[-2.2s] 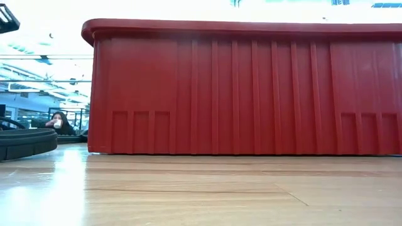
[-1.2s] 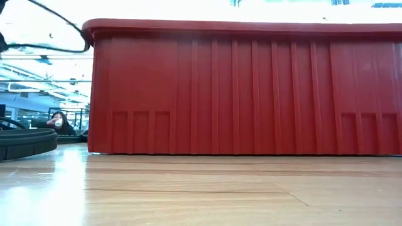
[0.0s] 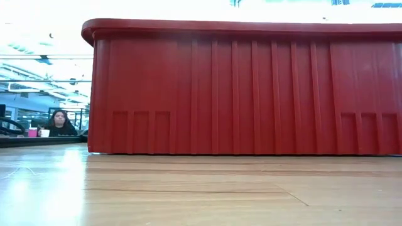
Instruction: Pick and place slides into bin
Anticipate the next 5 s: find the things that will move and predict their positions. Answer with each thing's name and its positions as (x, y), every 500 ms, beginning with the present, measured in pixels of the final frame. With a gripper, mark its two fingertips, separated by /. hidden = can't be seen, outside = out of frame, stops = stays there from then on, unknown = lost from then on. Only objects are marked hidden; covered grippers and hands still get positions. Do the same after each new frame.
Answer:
left gripper: outside outside (209, 41)/(212, 39) (209, 63)/(212, 61) (209, 91)/(212, 89) (205, 106)/(209, 104) (197, 116)/(200, 114) (193, 118)/(200, 116) (193, 116)/(202, 113) (194, 111)/(204, 108) (196, 105)/(206, 103)

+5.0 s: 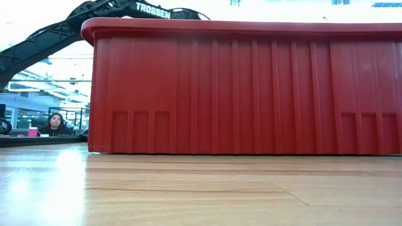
left gripper: (196, 105)/(206, 103) (193, 83)/(203, 80) (195, 97)/(205, 95) (196, 89)/(206, 87) (197, 82)/(207, 79) outside outside outside outside outside outside

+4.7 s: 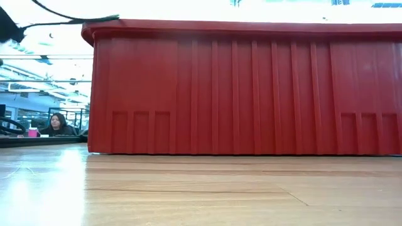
black slide sandal: hidden hidden hidden (2, 58) (42, 40) (109, 9) (161, 10) hidden hidden hidden hidden
left gripper: outside outside outside outside outside outside outside (170, 53)/(174, 51) (167, 66)/(171, 63) (163, 84)/(168, 82) (160, 103)/(164, 100)

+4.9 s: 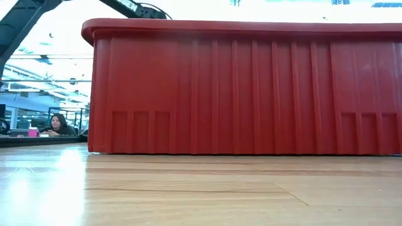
left gripper: (160, 100)/(165, 98) (159, 109)/(163, 106) (157, 108)/(167, 106) (158, 94)/(168, 92) (161, 75)/(171, 73) (167, 67)/(177, 65) (170, 78)/(180, 76) (172, 86)/(182, 84) (171, 71)/(182, 68) (170, 41)/(181, 38) outside

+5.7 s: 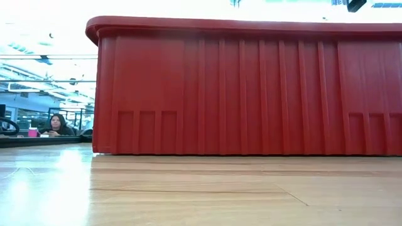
left gripper: outside outside (101, 5)/(99, 5) (100, 9)/(98, 11) stops

